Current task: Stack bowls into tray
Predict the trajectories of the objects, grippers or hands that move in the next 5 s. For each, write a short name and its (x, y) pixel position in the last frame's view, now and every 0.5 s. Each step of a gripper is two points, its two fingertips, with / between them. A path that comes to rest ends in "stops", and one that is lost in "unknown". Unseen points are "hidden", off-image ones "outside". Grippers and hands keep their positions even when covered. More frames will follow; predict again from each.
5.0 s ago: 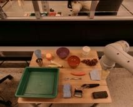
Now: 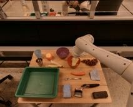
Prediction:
robot's right gripper: (73, 64)/(69, 51) (69, 62)/(66, 50) (68, 61)/(65, 49) (67, 62)/(64, 49) (68, 61)/(66, 49) (69, 63)/(67, 51) (71, 66)/(69, 54) (72, 68)/(71, 57) (72, 69)/(71, 58) (71, 68)/(70, 59) (70, 66)/(69, 60)

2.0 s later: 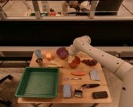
red bowl: (74, 62) (74, 62) (74, 61) (74, 61) (74, 61) (73, 61) (73, 61) (71, 60) (69, 59) (67, 58) (65, 58)
purple bowl: (63, 53) (63, 53) (63, 53) (63, 53) (63, 53) (63, 53) (63, 53) (62, 53) (61, 53) (61, 53) (60, 52)
robot's right gripper: (68, 61)/(66, 49) (69, 63)/(67, 51) (71, 66)/(69, 54) (72, 68)/(71, 57) (72, 69)/(71, 58) (71, 68)/(70, 59) (70, 66)/(69, 60) (70, 64)/(70, 62) (69, 62)/(69, 61) (66, 62)/(66, 61) (66, 62)/(66, 61)

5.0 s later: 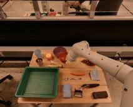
red bowl: (65, 58) (63, 58) (60, 59) (59, 53) (58, 48) (57, 44) (54, 44) (57, 45) (57, 45) (58, 48) (59, 52)
robot's right gripper: (66, 62)/(66, 61) (64, 63)/(64, 61) (62, 63)/(61, 62) (61, 58)/(61, 57) (61, 50)/(61, 49) (57, 50)/(57, 49) (56, 50)/(55, 49) (58, 50)/(58, 49) (59, 53)/(58, 47) (60, 55)/(56, 43) (59, 55)/(56, 43)

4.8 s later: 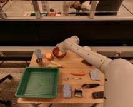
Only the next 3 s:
robot's right gripper: (59, 55)/(56, 43) (59, 55)/(55, 43) (59, 57)/(55, 45) (61, 59)/(58, 48) (62, 60)/(60, 50) (60, 56)/(60, 52) (60, 55)/(59, 54)

